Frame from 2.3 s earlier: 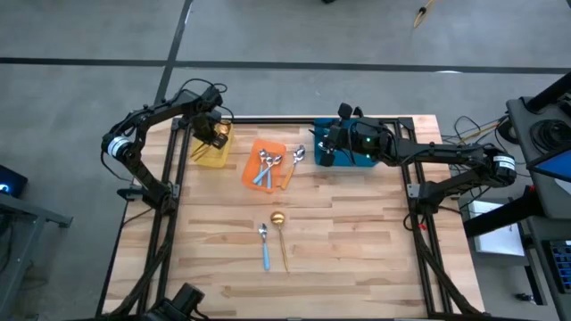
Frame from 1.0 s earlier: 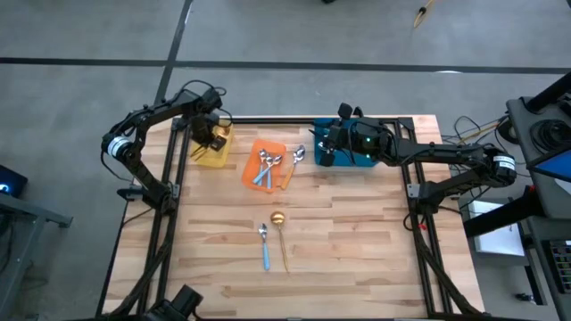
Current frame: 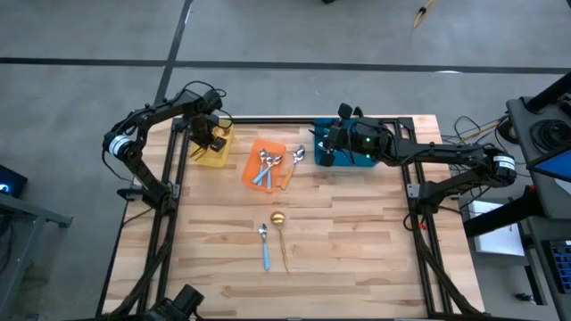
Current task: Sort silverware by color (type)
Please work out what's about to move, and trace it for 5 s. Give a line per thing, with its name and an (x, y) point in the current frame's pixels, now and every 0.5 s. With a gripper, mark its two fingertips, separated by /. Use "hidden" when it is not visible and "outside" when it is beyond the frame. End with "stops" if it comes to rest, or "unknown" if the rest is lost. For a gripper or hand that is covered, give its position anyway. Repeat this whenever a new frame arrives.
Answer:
robot's left gripper: (205, 149)/(206, 150) (205, 149)/(206, 150) (205, 149)/(206, 150) (205, 150)/(205, 150) (202, 149)/(207, 151) (201, 146)/(208, 149) (207, 134)/(213, 137) (229, 128)/(235, 133) (248, 141)/(252, 147) (252, 145)/(257, 151) (255, 172)/(259, 178)

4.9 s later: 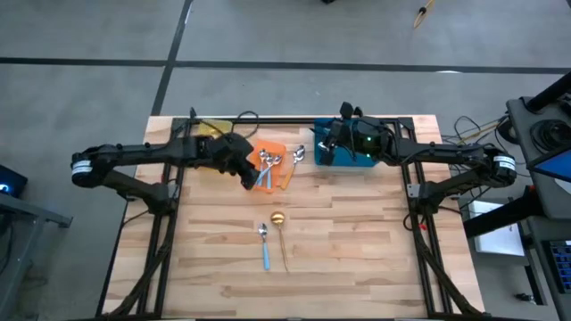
blue-handled spoon: (265, 246) (265, 246) (265, 246) (265, 246) (265, 246) (265, 246) (265, 246) (264, 246) (263, 246) (252, 242) (243, 235)
robot's left gripper: (255, 166)/(259, 172) (256, 200)/(257, 209) (257, 213)/(258, 223) (259, 219)/(260, 227) (258, 217)/(259, 225) (262, 223)/(263, 231) (263, 224)/(264, 232) (264, 225)/(265, 232) (264, 226)/(265, 231) (264, 226)/(264, 227) (256, 221)/(256, 221)
robot's right gripper: (309, 127)/(311, 124) (307, 134)/(308, 130) (300, 159)/(301, 155) (299, 180)/(300, 175) (300, 185)/(300, 181) stops

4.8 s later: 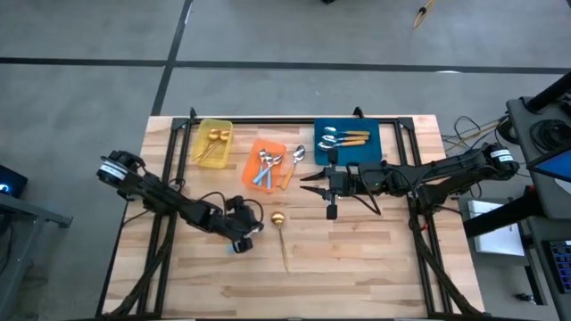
blue-handled spoon: (245, 237) (240, 231) (237, 226) (237, 227) (237, 228) (237, 228) (247, 213) (254, 180) (258, 157) (262, 153) (263, 156)
robot's left gripper: (259, 224)/(260, 224) (255, 215)/(255, 215) (244, 218)/(244, 218) (238, 219)/(240, 226) (236, 222)/(237, 228) (238, 226)/(238, 226) (246, 215)/(246, 215) (256, 178)/(256, 179) (259, 154)/(259, 154) (265, 153)/(266, 154) (264, 154)/(264, 154)
robot's right gripper: (300, 186)/(300, 181) (300, 186)/(300, 181) (300, 186)/(300, 181) (300, 186)/(300, 181) (300, 186)/(300, 181) (300, 186)/(300, 181) (300, 187)/(300, 182) (304, 178)/(305, 174) (309, 174)/(310, 170) (311, 172)/(312, 168) (311, 170)/(312, 166)

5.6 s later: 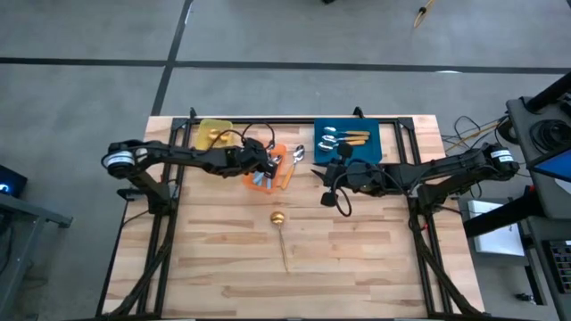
robot's left gripper: (264, 159)/(265, 159) (264, 161)/(265, 161) (264, 163)/(264, 164) (263, 163)/(264, 164) (262, 163)/(265, 164) (265, 159)/(267, 161) (270, 163)/(272, 166) (262, 162)/(263, 166) (248, 163)/(248, 168) (236, 163)/(237, 167) (226, 155)/(227, 160)
robot's right gripper: (311, 169)/(312, 165) (312, 166)/(313, 162) (312, 166)/(313, 162) (312, 166)/(313, 162) (312, 166)/(313, 162) (311, 166)/(313, 162) (307, 159)/(308, 156) (303, 166)/(305, 164) (287, 183)/(289, 181) (279, 188)/(282, 186) (282, 188)/(283, 188)

